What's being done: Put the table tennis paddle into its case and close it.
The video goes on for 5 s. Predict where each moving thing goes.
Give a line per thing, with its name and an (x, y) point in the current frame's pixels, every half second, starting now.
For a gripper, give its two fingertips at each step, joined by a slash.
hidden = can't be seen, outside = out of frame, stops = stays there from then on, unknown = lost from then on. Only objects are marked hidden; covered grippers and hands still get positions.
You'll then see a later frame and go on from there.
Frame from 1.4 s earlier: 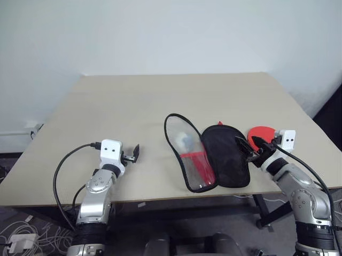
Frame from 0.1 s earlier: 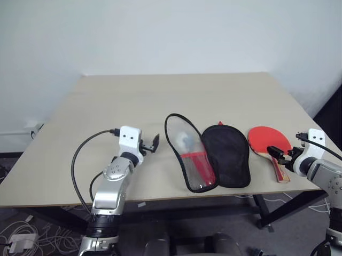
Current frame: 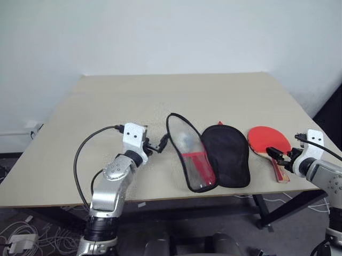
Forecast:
red table tennis paddle: (270, 147) (270, 147) (270, 147) (270, 147) (267, 145) (260, 127) (242, 136) (228, 138) (226, 132) (217, 145) (216, 146)
red and black zippered paddle case: (208, 155) (208, 155) (207, 155) (206, 155) (206, 155) (204, 156) (204, 156) (199, 160) (196, 163) stops
blue-grey plush zipper charm: (184, 142) (184, 142) (184, 142) (184, 142) (184, 142) (182, 143) (182, 143) (177, 145) (175, 146) stops
left gripper: (168, 134)/(145, 127) (177, 138)/(158, 127) (186, 142)/(170, 126) (192, 145)/(178, 127) (192, 146)/(178, 129) (181, 153)/(168, 137) (182, 145)/(168, 131) (188, 143)/(174, 129) stops
right gripper: (266, 148)/(286, 150) (266, 153)/(285, 153) (265, 158)/(284, 156) (267, 161)/(282, 159) (268, 159)/(277, 157) (260, 143)/(268, 141) (244, 151)/(252, 149) (231, 154)/(239, 152) (229, 149)/(237, 147) (223, 161)/(230, 158) (221, 163)/(228, 161)

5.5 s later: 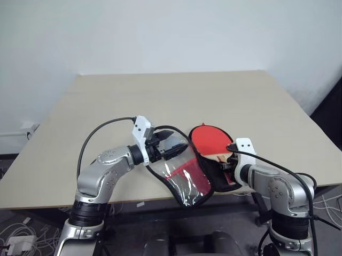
red and black zippered paddle case: (194, 164) (195, 163) (194, 163) (194, 163) (204, 157) (213, 151) (218, 156) (220, 157) (220, 157) (220, 157) (223, 157)
left gripper: (189, 145)/(174, 132) (189, 145)/(174, 132) (174, 144)/(160, 132) (141, 149)/(137, 144) (172, 152)/(168, 146) (203, 154)/(198, 149) (207, 158)/(203, 154) (194, 161)/(190, 156) (206, 171)/(201, 167) (212, 170)/(209, 168) (219, 161)/(216, 159)
right gripper: (220, 165)/(227, 162) (211, 162)/(229, 159) (216, 139)/(235, 138) (219, 134)/(236, 133) (223, 113)/(239, 112) (227, 93)/(242, 92) (223, 106)/(239, 104) (219, 127)/(235, 124) (220, 130)/(236, 127) (222, 130)/(239, 127) (223, 129)/(240, 126)

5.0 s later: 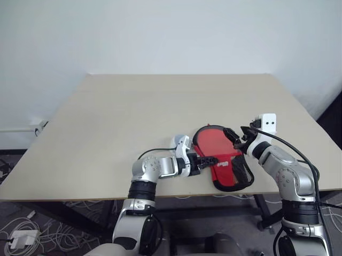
red table tennis paddle: (219, 150) (221, 150) (214, 156) (208, 165) (209, 171) stops
red and black zippered paddle case: (223, 157) (225, 157) (217, 163) (209, 173) (211, 180) stops
blue-grey plush zipper charm: (180, 145) (182, 146) (177, 147) (171, 150) (172, 153) (172, 152) (172, 152) (172, 153) (173, 154) (170, 156) (175, 148)
left gripper: (219, 161)/(216, 159) (221, 167)/(219, 165) (209, 175)/(207, 173) (197, 187)/(195, 184) (199, 194)/(197, 190) (193, 187)/(192, 183) (181, 158)/(179, 155) (181, 154)/(173, 148) (181, 149)/(168, 141) (179, 160)/(170, 153) (179, 154)/(177, 151)
right gripper: (223, 129)/(240, 126) (226, 126)/(244, 126) (228, 124)/(245, 125) (226, 123)/(243, 124) (221, 125)/(237, 125) (217, 130)/(234, 128) (205, 144)/(216, 139) (201, 150)/(210, 146) (197, 157)/(203, 154) stops

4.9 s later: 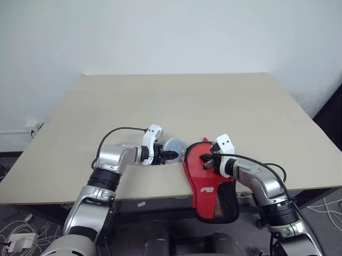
blue-grey plush zipper charm: (174, 150) (179, 140) (186, 130) (201, 128) (215, 130) stops
left gripper: (178, 156)/(176, 153) (182, 145)/(180, 142) (188, 134)/(186, 132) (203, 133)/(201, 130) (220, 133)/(214, 129) (219, 132)/(210, 125) (208, 133)/(199, 125) (211, 146)/(204, 139) (213, 158)/(209, 153) (214, 164)/(211, 159) (214, 164)/(211, 159)
right gripper: (199, 157)/(204, 154) (199, 157)/(204, 155) (199, 157)/(204, 155) (199, 157)/(205, 155) (198, 157)/(204, 155) (197, 158)/(203, 155) (200, 154)/(205, 151) (205, 143)/(209, 139) (211, 133)/(214, 126) (211, 125)/(216, 119) (210, 124)/(218, 120)

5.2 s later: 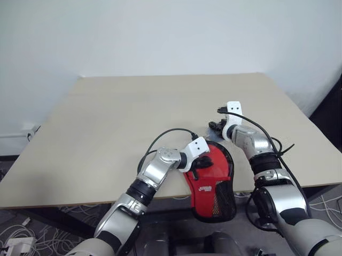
red table tennis paddle: (209, 172) (209, 172) (210, 172) (211, 173) (215, 174) (220, 175) (221, 176) (220, 180) (215, 181) (214, 181) (218, 186)
red and black zippered paddle case: (210, 181) (210, 181) (211, 181) (212, 182) (216, 182) (221, 183) (222, 185) (219, 189) (213, 189) (213, 190) (217, 194)
blue-grey plush zipper charm: (216, 132) (219, 134) (221, 135) (229, 139) (245, 148) (258, 159) (261, 175) (261, 187) (255, 185) (255, 185) (262, 201)
left gripper: (214, 164)/(211, 159) (214, 164)/(210, 160) (214, 164)/(211, 160) (216, 165)/(213, 160) (218, 165)/(215, 161) (219, 165)/(216, 161) (220, 166)/(217, 161) (223, 167)/(220, 162) (228, 171)/(223, 165) (229, 172)/(227, 167) (232, 174)/(229, 169)
right gripper: (209, 124)/(219, 121) (209, 131)/(219, 126) (214, 135)/(220, 130) (224, 139)/(230, 135) (241, 147)/(246, 143) (253, 156)/(258, 154) (256, 174)/(262, 169) (256, 186)/(261, 179) (249, 182)/(255, 175) (249, 182)/(255, 176) (254, 201)/(261, 194)

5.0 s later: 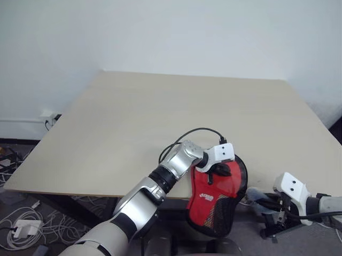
blue-grey plush zipper charm: (262, 201) (262, 187) (263, 173) (260, 166) (260, 166) (262, 174) (265, 183) (268, 194) (261, 212) (261, 226) (256, 243)
right gripper: (254, 201)/(261, 194) (255, 185)/(262, 179) (256, 169)/(264, 165) (263, 157)/(270, 155) (259, 149)/(263, 147) (258, 162)/(263, 159) (260, 176)/(265, 172) (263, 191)/(268, 186) (256, 212)/(262, 205) (260, 229)/(265, 220) (258, 249)/(263, 238)

